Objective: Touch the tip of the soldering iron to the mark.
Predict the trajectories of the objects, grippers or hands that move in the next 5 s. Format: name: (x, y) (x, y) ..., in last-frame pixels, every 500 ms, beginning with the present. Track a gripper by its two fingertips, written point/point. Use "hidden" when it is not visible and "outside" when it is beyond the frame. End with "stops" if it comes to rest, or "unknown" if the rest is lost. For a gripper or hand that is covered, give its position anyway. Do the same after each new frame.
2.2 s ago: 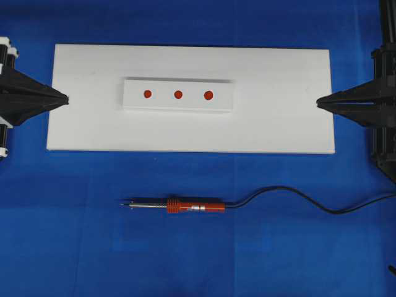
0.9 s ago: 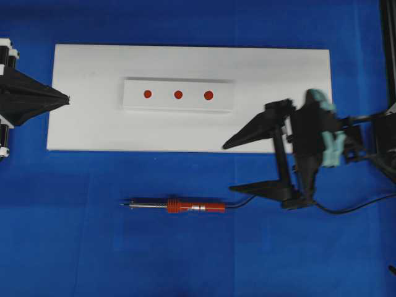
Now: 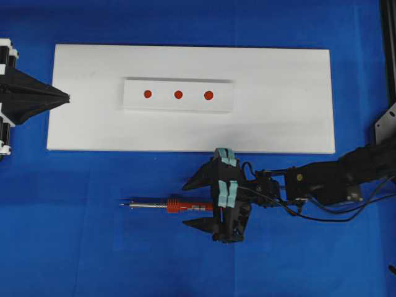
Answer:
red-handled soldering iron: (174, 206) (174, 206) (175, 204) (180, 195) (194, 182) (196, 174) (202, 104) (205, 77) (215, 76) (226, 81) (226, 81)
robot's right gripper: (185, 224)/(189, 188) (184, 218)/(187, 195) (186, 210)/(186, 205) (192, 201)/(193, 195) (209, 189)/(209, 183) (210, 179)/(209, 173) (214, 113)/(214, 107) (217, 79)/(218, 74) (233, 86)/(234, 81) (238, 87)/(238, 82) (237, 87)/(238, 82)

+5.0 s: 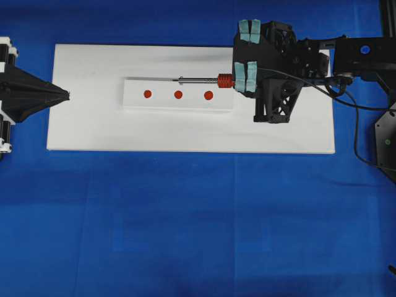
red-handled soldering iron: (226, 81) (218, 82) (206, 89) (195, 94) (195, 93) (195, 93) (195, 94) (195, 88) (204, 82) (220, 81) (235, 80)
robot's right gripper: (237, 87)/(238, 82) (229, 88)/(230, 82) (210, 95)/(210, 90) (208, 99)/(208, 94) (208, 98)/(208, 93) (208, 98)/(208, 93) (208, 99)/(208, 94) (207, 97)/(208, 92) (210, 80)/(211, 74) (216, 80)/(217, 75) (247, 86)/(248, 80)

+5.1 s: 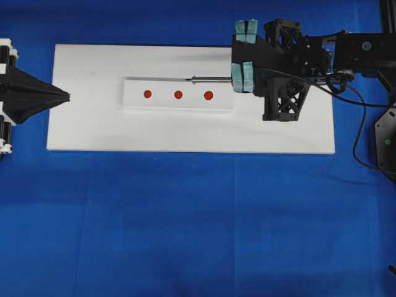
red-handled soldering iron: (239, 80) (239, 80) (239, 80) (233, 87) (225, 94) (223, 96) (222, 95) (222, 95) (222, 95) (230, 81) (235, 71)
robot's right gripper: (251, 86)/(251, 81) (252, 86)/(253, 81) (252, 86)/(252, 81) (247, 91)/(247, 85) (238, 100)/(239, 94) (238, 100)/(239, 95) (238, 99)/(239, 94) (238, 99)/(239, 94) (239, 99)/(239, 94) (243, 86)/(243, 81) (248, 73)/(249, 67)

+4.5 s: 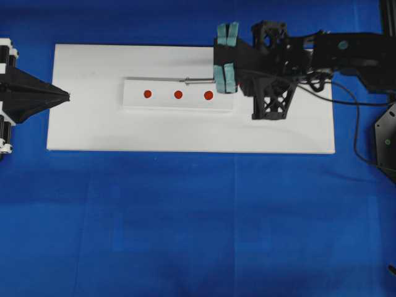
red-handled soldering iron: (230, 81) (235, 71) (257, 70) (275, 74) (278, 74) (277, 75) (268, 83) (260, 90) (254, 94) stops
robot's right gripper: (243, 86)/(243, 81) (248, 73)/(249, 67) (269, 77)/(270, 71) (292, 81)/(293, 75) (292, 81)/(293, 75) (291, 81)/(292, 75) (281, 89)/(282, 83) (272, 97)/(272, 92) stops

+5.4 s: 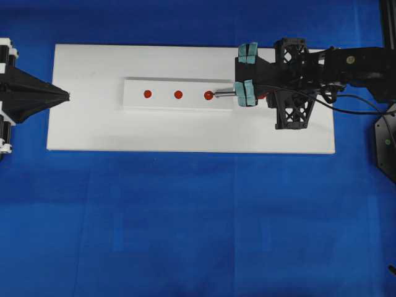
red-handled soldering iron: (253, 94) (261, 83) (270, 74) (271, 103) (266, 171) (236, 190) (187, 188) (168, 198) (167, 210) (170, 213) (171, 212)
robot's right gripper: (270, 98)/(270, 93) (271, 97)/(272, 91) (284, 76)/(285, 70) (281, 106)/(282, 100) (281, 182)/(282, 175) (259, 195)/(260, 189) (192, 199)/(193, 193) (180, 203)/(180, 197) (177, 215)/(178, 210) (179, 216)/(179, 211) (177, 233)/(182, 192)

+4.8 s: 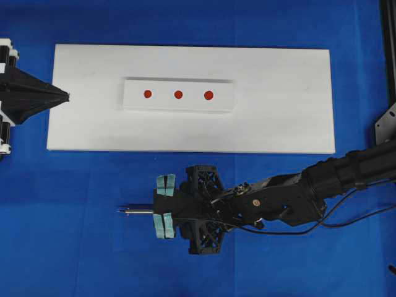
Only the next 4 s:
robot's right gripper: (178, 222)/(180, 204) (178, 230)/(183, 191) (190, 222)/(197, 177) (185, 155)/(195, 113) (192, 122)/(204, 81) (248, 103)/(262, 59) (320, 106)/(328, 62) (329, 118)/(336, 78) (329, 125)/(334, 83)

